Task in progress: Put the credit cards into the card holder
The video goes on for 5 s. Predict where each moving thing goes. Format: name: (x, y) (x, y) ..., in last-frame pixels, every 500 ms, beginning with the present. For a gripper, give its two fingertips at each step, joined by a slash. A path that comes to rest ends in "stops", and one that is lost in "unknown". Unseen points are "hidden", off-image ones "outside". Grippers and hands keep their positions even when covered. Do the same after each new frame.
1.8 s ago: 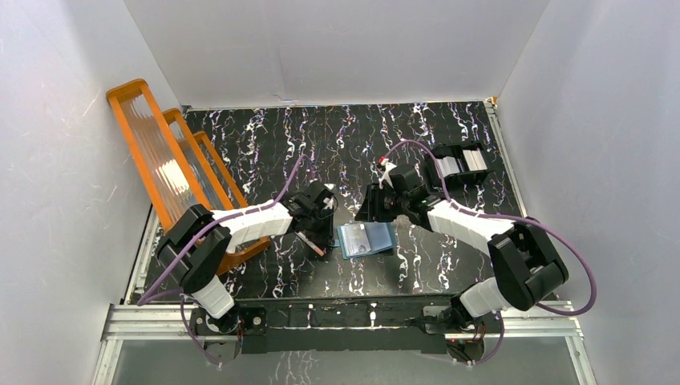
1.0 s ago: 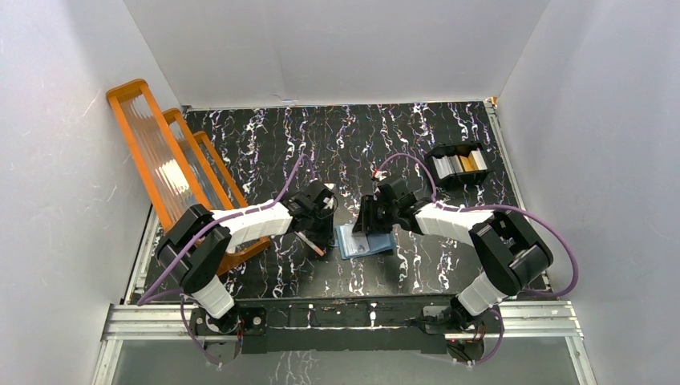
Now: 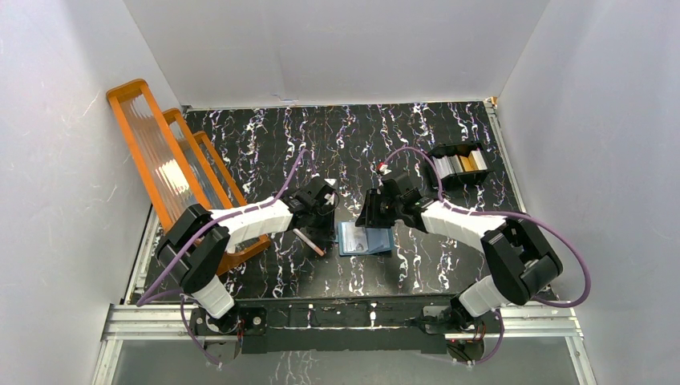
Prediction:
robot's left gripper: (332, 237)/(335, 237) (333, 237)/(335, 237) (333, 237)/(335, 237) (333, 237)/(335, 237) (331, 233)/(338, 234) (329, 211)/(343, 213) (322, 208)/(337, 213) stops
robot's right gripper: (356, 224)/(364, 225) (359, 229)/(369, 230) (356, 230)/(363, 231) (355, 231)/(359, 233) (356, 223)/(368, 225) (417, 154)/(434, 154) (465, 153)/(481, 151) (470, 161)/(485, 157) (476, 160)/(484, 157) (480, 158)/(482, 157) (478, 153)/(478, 153)

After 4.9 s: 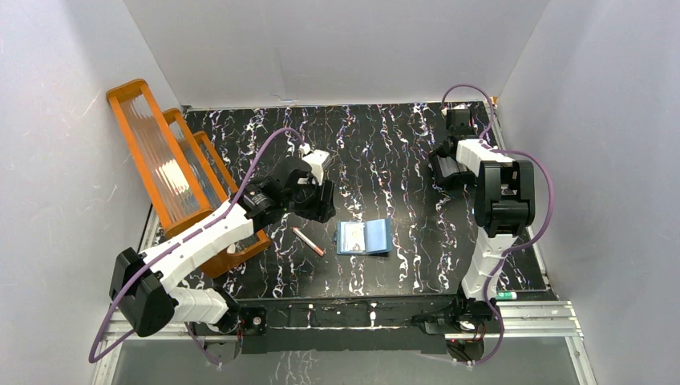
orange credit card: hidden hidden hidden (392, 170) (386, 169) (370, 181) (366, 185) stops
orange credit card: hidden hidden hidden (392, 170) (386, 169) (370, 181) (366, 185) (364, 187) (364, 189) stops
robot's left gripper: (319, 206)/(335, 212) (317, 207)/(333, 212) (334, 208)/(349, 209) (347, 189)/(356, 184) (348, 189)/(358, 184) (360, 179)/(361, 177) (358, 177)/(358, 177) (357, 178)/(357, 178) (355, 182)/(356, 181) (352, 179)/(352, 178) (349, 174)/(349, 174)
robot's right gripper: (479, 154)/(479, 154) (471, 151)/(471, 151) (455, 136)/(455, 136) (407, 161)/(407, 161) (395, 163)/(395, 163) (376, 176)/(376, 176) (375, 177)/(375, 177) (369, 180)/(368, 181) (367, 183)/(367, 183) stops

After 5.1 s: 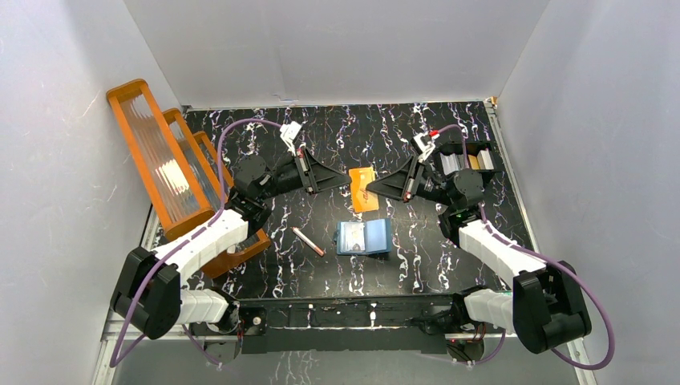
orange credit card: (362, 187) (358, 185) (356, 185) (354, 193) (344, 195) (352, 219) (357, 229) (360, 235) stops
orange credit card: (364, 192) (365, 200) (364, 200) (365, 209) (375, 222) (386, 230) (389, 235) stops
robot's left gripper: (351, 177)/(351, 176) (346, 175)/(347, 174) (348, 175)/(348, 174) (343, 188)/(344, 187) (336, 189)/(337, 189) (350, 221)/(351, 221) (353, 227)/(354, 227) (354, 229)/(355, 228) (355, 230)/(357, 229) (355, 231)/(357, 230) (361, 230)/(363, 229)
robot's right gripper: (366, 184)/(366, 185) (365, 190)/(365, 190) (362, 190)/(362, 190) (364, 201)/(364, 201) (376, 217)/(376, 217) (390, 227)/(390, 227) (393, 232)/(393, 232) stops

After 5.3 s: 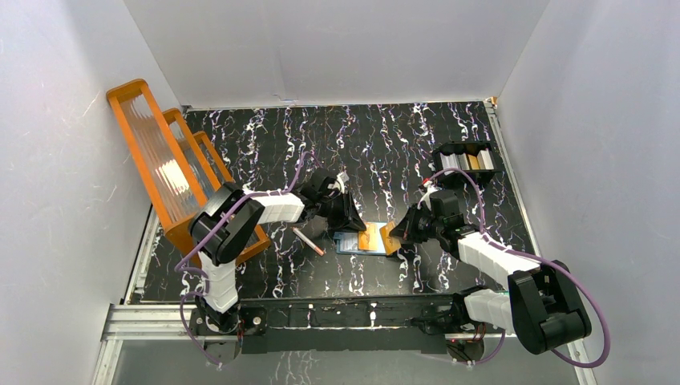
blue card holder: (362, 238) (357, 237) (352, 233) (349, 232) (347, 232) (348, 234) stops
orange credit card: (368, 236) (364, 235) (357, 232) (352, 231) (352, 232) (358, 234) (363, 235) stops
robot's left gripper: (359, 230)/(365, 227) (353, 228)/(364, 225) (347, 223)/(362, 220) (341, 223)/(358, 220) (345, 225)/(361, 222) (352, 228)/(368, 224) (358, 230)/(373, 225) (353, 228)/(371, 223) (335, 221)/(353, 220) (321, 226)/(339, 226) (326, 230)/(335, 230)

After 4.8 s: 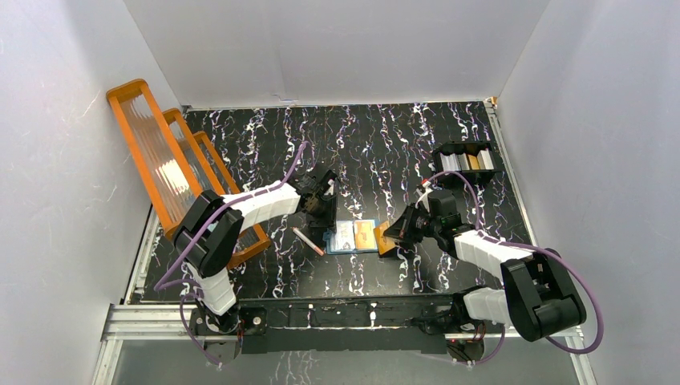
robot's left gripper: (326, 230)/(335, 230) (330, 232)/(334, 232) (330, 232)/(334, 232) (331, 232)/(335, 232) (332, 233)/(335, 232) (332, 233)/(335, 232) (332, 233)/(336, 233) (341, 232)/(346, 232) (336, 233)/(347, 232) (334, 231)/(344, 230) (338, 237)/(342, 236)
robot's right gripper: (385, 232)/(385, 232) (384, 232)/(384, 232) (387, 230)/(387, 230) (384, 232)/(384, 232) (386, 228)/(386, 228) (389, 233)/(389, 233) (384, 234)/(384, 234) (373, 224)/(373, 224) (377, 230)/(377, 230) stops

